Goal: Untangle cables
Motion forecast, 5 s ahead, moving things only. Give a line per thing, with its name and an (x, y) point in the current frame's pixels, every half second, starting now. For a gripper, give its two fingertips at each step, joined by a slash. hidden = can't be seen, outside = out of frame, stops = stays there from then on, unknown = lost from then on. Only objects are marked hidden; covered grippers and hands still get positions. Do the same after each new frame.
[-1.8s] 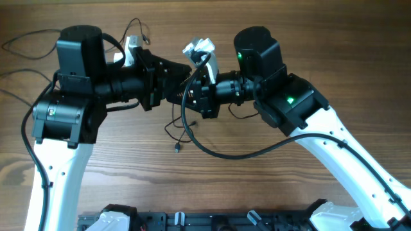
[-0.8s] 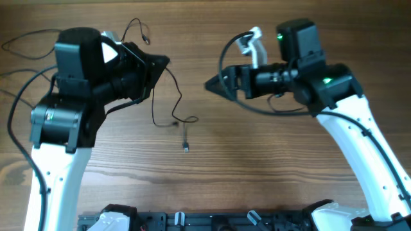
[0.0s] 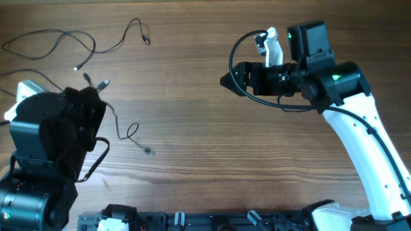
thin black USB cable: (118, 130) (118, 136) (119, 133) (115, 133) (93, 143) (71, 153) (60, 156) (56, 153) (54, 153) stops
robot's left gripper: (93, 89)/(93, 89) (83, 97)/(83, 97) (95, 91)/(95, 91) (67, 101)/(67, 101) (6, 127)/(6, 127) outside outside outside (14, 162)/(9, 130) (52, 165)/(60, 133) (80, 170)/(91, 143)
robot's right gripper: (222, 82)/(247, 83) (222, 82)/(247, 82) (222, 81)/(247, 81) (223, 82)/(248, 82) (223, 82)/(248, 82) (223, 81)/(248, 81) (223, 81)/(248, 81) (221, 81)/(246, 84) (221, 84)/(247, 87) (222, 88)/(248, 90) (223, 91)/(249, 94)

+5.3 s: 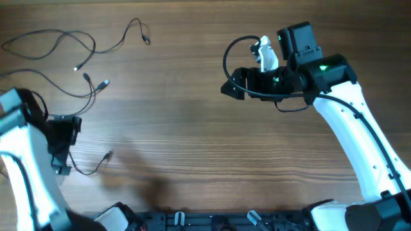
thin black USB cable: (53, 154) (49, 155) (48, 154) (46, 150) (46, 147) (46, 145) (48, 145) stops
robot's left gripper: (70, 167)/(79, 133) (93, 184)/(98, 152) (92, 174)/(96, 151) (91, 161)/(92, 154) (86, 151)/(86, 145) (83, 150)/(87, 119) (63, 165)/(65, 132) (59, 181)/(49, 152) (49, 171)/(37, 145) (52, 162)/(51, 161) (73, 157)/(73, 157)

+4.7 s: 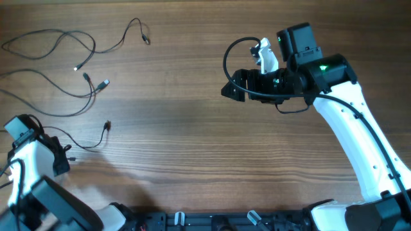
thin black USB cable: (49, 144) (50, 145) (51, 146) (53, 146) (61, 146) (67, 147) (66, 149) (66, 152) (64, 153) (60, 154) (58, 155)
robot's left gripper: (57, 164)/(57, 164) (86, 163)/(86, 163) (97, 155)/(96, 154) (104, 155)/(104, 142) (57, 114)/(64, 89) (53, 136)/(58, 111) (48, 138)/(48, 130) (36, 146)/(36, 146) (32, 162)/(31, 132) outside (5, 198)/outside

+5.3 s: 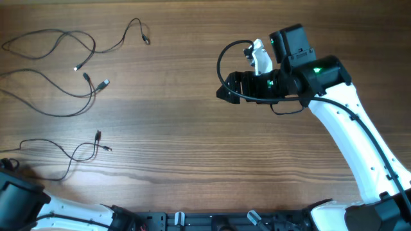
thin black USB cable: (58, 155) (57, 154) (56, 153) (55, 151) (55, 149) (55, 149) (55, 150) (56, 151) (57, 151) (55, 151) (51, 149)
robot's left gripper: (12, 197)/(8, 183) (8, 187)/(6, 183) (5, 173)/(5, 173) (12, 155)/(11, 152) (1, 174)/outside (40, 132)/(42, 102) (48, 130)/(50, 121) (46, 141)/(46, 141) (44, 158)/(51, 129) (52, 111)/(62, 76) (134, 97)/(167, 83)
robot's right gripper: (218, 94)/(244, 96) (218, 94)/(244, 95) (218, 94)/(245, 95) (218, 94)/(244, 95) (219, 95)/(245, 96) (216, 97)/(242, 98) (216, 97)/(242, 98) (216, 98)/(242, 98) (217, 100)/(243, 99) (224, 99)/(251, 100) (263, 112)/(297, 113)

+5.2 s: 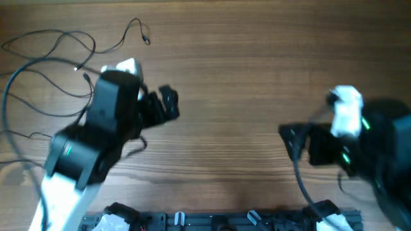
robot's left gripper: (139, 104)/(175, 94) (109, 150)/(143, 145) (106, 154)/(140, 149) stops
robot's right gripper: (282, 129)/(318, 128) (311, 173)/(349, 166) (311, 171)/(346, 168) (311, 170)/(346, 168) (324, 141)/(364, 145) (294, 130)/(332, 120) (285, 123)/(320, 114) (287, 122)/(322, 115) (289, 121)/(323, 116) (295, 119)/(331, 116) (296, 119)/(331, 116)

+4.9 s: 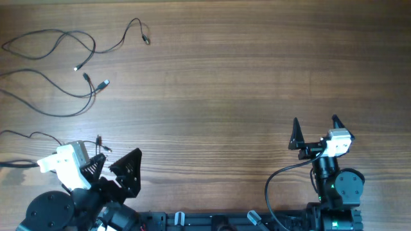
robot's left gripper: (106, 154)/(140, 149) (106, 154)/(140, 149) (105, 159)/(139, 153) (99, 136)/(136, 132) (95, 124)/(134, 125) (96, 117)/(132, 117) (104, 120)/(137, 118) (100, 124)/(134, 121) (97, 124)/(133, 121) stops

